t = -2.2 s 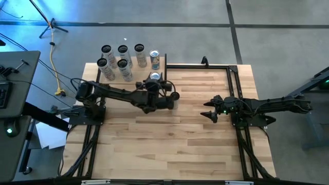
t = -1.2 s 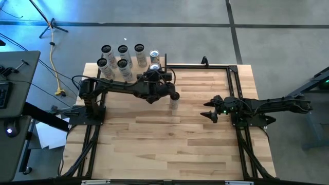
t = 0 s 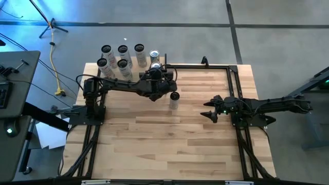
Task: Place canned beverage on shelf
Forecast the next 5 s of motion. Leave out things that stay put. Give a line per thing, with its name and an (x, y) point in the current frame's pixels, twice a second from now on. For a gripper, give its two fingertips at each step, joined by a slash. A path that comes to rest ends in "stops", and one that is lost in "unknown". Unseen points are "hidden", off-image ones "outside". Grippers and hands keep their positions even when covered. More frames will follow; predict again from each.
robot's left gripper: (152, 64)/(160, 64) (151, 64)/(161, 64) (150, 74)/(161, 76) (143, 98)/(153, 102) (140, 117)/(149, 124) (157, 113)/(163, 122) (145, 96)/(149, 105) (134, 94)/(136, 103) (128, 90)/(132, 99) stops

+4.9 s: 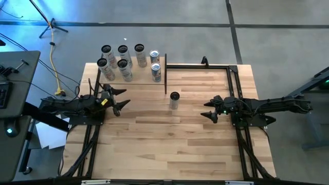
robot's right gripper: (201, 114)/(203, 105) (201, 114)/(203, 105) (201, 114)/(203, 105) (200, 110)/(203, 104) (195, 101)/(198, 95) (182, 100)/(190, 94) (175, 103)/(183, 94) stops

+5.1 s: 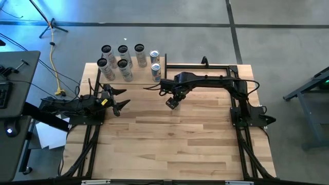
white can with black lid: (175, 102) (171, 107) (167, 112) (162, 116) (155, 114) (156, 106) (157, 103) stops
robot's right gripper: (174, 103)/(181, 96) (175, 106)/(180, 101) (168, 109)/(174, 103) (165, 116)/(170, 110) (156, 117)/(160, 110) (154, 109)/(158, 102) (158, 105)/(162, 98) (154, 106)/(157, 99) (153, 107)/(157, 100) (156, 105)/(160, 98) (154, 106)/(160, 97)

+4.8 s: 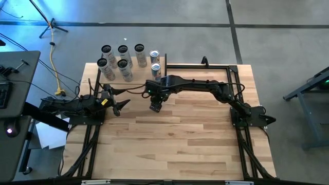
robot's left gripper: (127, 90)/(130, 99) (127, 90)/(130, 99) (127, 90)/(130, 99) (127, 90)/(130, 99) (127, 90)/(130, 99) (127, 90)/(130, 99) (127, 90)/(130, 99) (126, 90)/(130, 99) (127, 91)/(129, 96) (137, 95)/(139, 102) (159, 98)/(164, 108)
robot's right gripper: (156, 106)/(160, 97) (160, 107)/(166, 97) (170, 100)/(179, 90) (183, 103)/(191, 94) (197, 103)/(201, 93) (201, 103)/(204, 92) (201, 106)/(204, 96) stops

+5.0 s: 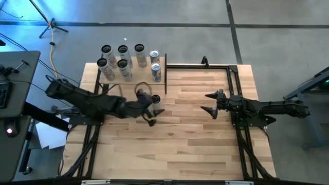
robot's left gripper: (159, 98)/(164, 108) (155, 97)/(162, 105) (150, 92)/(158, 98) (151, 95)/(159, 101) (152, 95)/(162, 102) (153, 97)/(161, 104) (155, 96)/(159, 101) (157, 100)/(159, 106) (158, 101)/(157, 108) (151, 102)/(150, 108) (152, 101)/(151, 108)

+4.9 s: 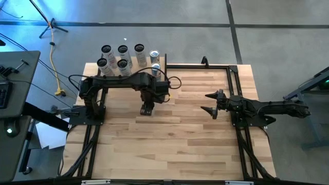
robot's left gripper: (151, 101)/(150, 108) (154, 101)/(152, 108) (154, 101)/(153, 109) (154, 100)/(153, 109) (152, 99)/(154, 109) (150, 100)/(158, 110) (147, 106)/(158, 111) (149, 104)/(160, 109) (149, 103)/(160, 108) (150, 108)/(159, 113) (149, 108)/(158, 113)

